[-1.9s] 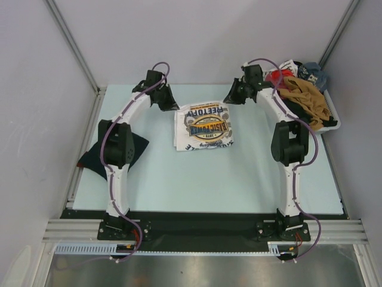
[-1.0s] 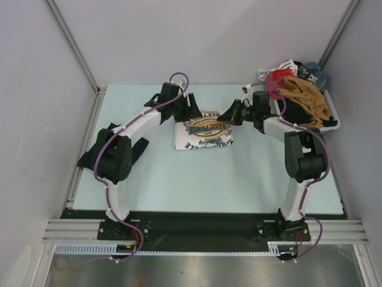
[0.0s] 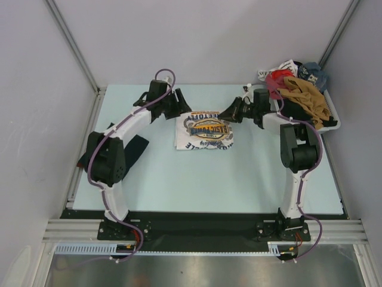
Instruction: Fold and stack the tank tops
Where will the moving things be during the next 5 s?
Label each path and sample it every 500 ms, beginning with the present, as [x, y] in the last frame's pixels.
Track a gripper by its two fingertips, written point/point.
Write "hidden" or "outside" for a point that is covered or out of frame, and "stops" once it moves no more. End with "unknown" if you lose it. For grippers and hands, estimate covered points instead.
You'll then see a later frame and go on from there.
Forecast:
white printed tank top: [204, 130] [203, 130] [202, 130] [201, 130] [201, 130] [198, 133] [196, 142] [196, 145] [195, 144] [188, 141] [171, 127]
robot's left gripper: [181, 116]/[191, 111] [189, 134]/[192, 132] [174, 129]/[188, 124] [166, 134]/[183, 130] [179, 133]/[182, 132] [179, 135]/[179, 135] [175, 141]/[175, 141] [166, 149]/[182, 146] [178, 145]/[181, 145] [178, 142]/[178, 142] [162, 122]/[162, 122]
robot's right gripper: [218, 117]/[218, 117] [209, 126]/[209, 126] [211, 118]/[218, 123] [223, 126]/[236, 130] [218, 130]/[220, 131] [214, 133]/[214, 133] [212, 133]/[219, 134] [213, 143]/[229, 145] [212, 145]/[212, 145] [203, 139]/[203, 139] [187, 122]/[187, 122]

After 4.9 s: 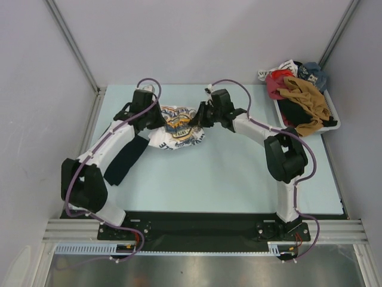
white printed tank top: [176, 127] [135, 121] [120, 151] [116, 150] [118, 153] stops
robot's left gripper: [165, 123]/[165, 123] [123, 122]/[123, 122] [103, 156]/[103, 156] [99, 157]/[99, 157] [105, 165]/[105, 165] [101, 176]/[108, 162] [78, 164]/[88, 144] [90, 150]/[102, 134] [103, 137]/[115, 124] [106, 139]/[118, 126] [105, 139]/[118, 126]
robot's right gripper: [190, 125]/[190, 125] [149, 112]/[149, 112] [126, 135]/[126, 135] [123, 132]/[123, 132] [125, 134]/[125, 134] [126, 131]/[133, 133] [131, 136]/[141, 136] [132, 141]/[141, 138] [138, 144]/[141, 144] [143, 145]/[143, 145] [150, 138]/[150, 138]

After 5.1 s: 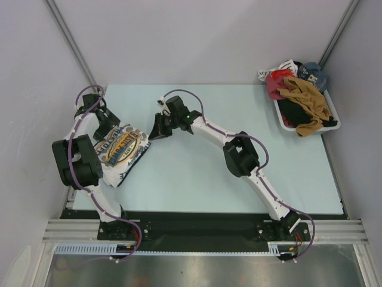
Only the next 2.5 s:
robot's left gripper: [105, 138]/[117, 126] [98, 127]/[113, 114] [127, 130]/[136, 119] [133, 144]/[135, 134] [134, 132]/[137, 122] [159, 133]/[176, 132]
robot's right gripper: [150, 139]/[150, 139] [159, 146]/[165, 147] [175, 143]/[175, 143] [186, 148]/[186, 148] [192, 151]/[192, 151] [215, 151]/[229, 148]

